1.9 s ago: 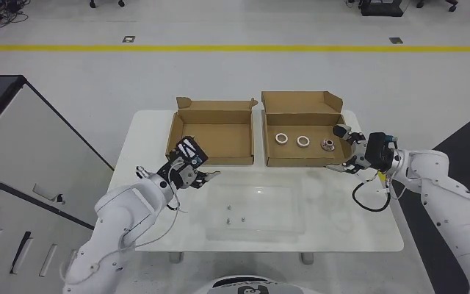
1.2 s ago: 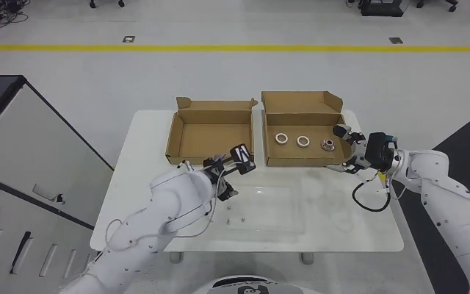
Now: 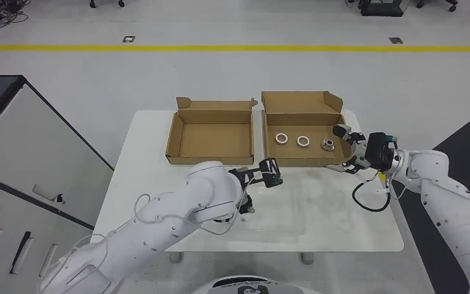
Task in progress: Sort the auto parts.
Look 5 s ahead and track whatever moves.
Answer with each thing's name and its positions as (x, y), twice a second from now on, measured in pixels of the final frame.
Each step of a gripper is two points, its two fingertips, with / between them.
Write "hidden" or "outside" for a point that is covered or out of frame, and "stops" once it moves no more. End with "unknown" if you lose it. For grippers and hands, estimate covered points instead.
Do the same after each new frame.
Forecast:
left gripper: (254, 212)/(245, 190) (251, 218)/(245, 198) (248, 223)/(244, 206) (245, 222)/(242, 209) (245, 222)/(242, 212) (245, 223)/(244, 215) (244, 222)/(243, 217) (246, 217)/(245, 212) (248, 211)/(247, 206) (250, 206)/(249, 201) (253, 200)/(252, 195)

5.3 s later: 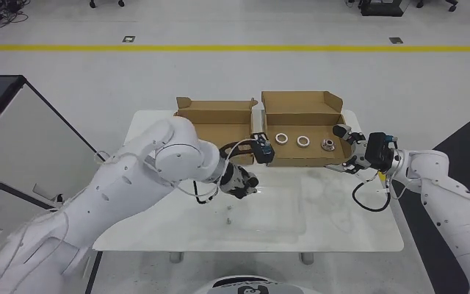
small silver socket bolt: (256, 192) (262, 181) (265, 173) (243, 150) (205, 116) (171, 87) (220, 109) (196, 108) (222, 119) (206, 120) (196, 119)
left gripper: (256, 193)/(256, 187) (262, 183)/(261, 178) (265, 175)/(264, 170) (241, 153)/(243, 147) (202, 119)/(206, 114) (167, 90)/(174, 85) (217, 111)/(219, 105) (193, 110)/(198, 105) (219, 122)/(221, 116) (203, 123)/(207, 117) (192, 121)/(198, 116)

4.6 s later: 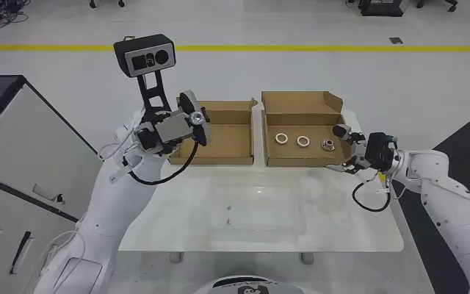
small silver socket bolt: (195, 118) (196, 119) (256, 104) (261, 115) (256, 121) (245, 122) hidden hidden hidden hidden hidden
left gripper: (192, 121)/(198, 115) (192, 121)/(198, 116) (254, 107)/(252, 101) (260, 118)/(259, 112) (255, 123)/(253, 118) (244, 123)/(243, 119) (238, 132)/(238, 128) (237, 135)/(237, 131) (234, 136)/(234, 132) (233, 140)/(233, 136) (232, 144)/(232, 140)

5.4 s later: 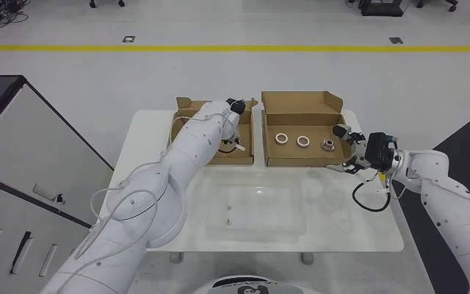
left gripper: (230, 146)/(230, 142) (228, 149)/(228, 144) (237, 147)/(227, 140) (243, 139)/(227, 130) (251, 132)/(233, 115) (255, 152)/(237, 123) (254, 176)/(238, 142) (253, 193)/(238, 160) (246, 212)/(237, 183) (241, 217)/(234, 192) (238, 221)/(231, 200)

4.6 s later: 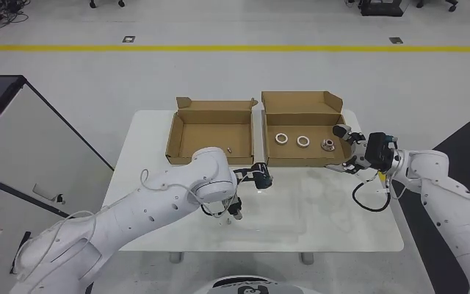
left gripper: (240, 218)/(233, 195) (237, 222)/(231, 203) (233, 223)/(228, 207) (230, 224)/(227, 212) (229, 224)/(227, 216) (228, 223)/(227, 218) (228, 223)/(227, 218) (231, 216)/(230, 211) (235, 208)/(234, 203) (239, 193)/(239, 188) (252, 179)/(252, 174)

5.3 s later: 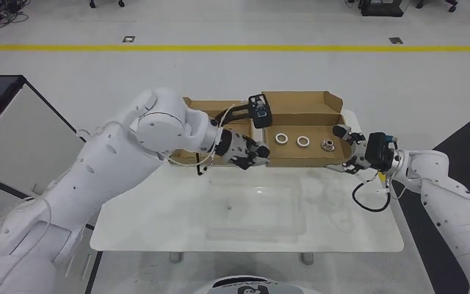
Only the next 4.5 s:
small silver flat-headed bolt: (268, 162) (272, 145) (269, 131) (232, 111) (224, 105) (214, 102) (203, 110) (236, 112) (214, 110) (207, 108)
left gripper: (267, 163)/(268, 157) (269, 147)/(269, 141) (267, 133)/(267, 127) (226, 114)/(229, 108) (218, 108)/(222, 102) (208, 105)/(212, 99) (197, 113)/(203, 107) (231, 115)/(232, 108) (208, 113)/(212, 107) (201, 111)/(206, 104)

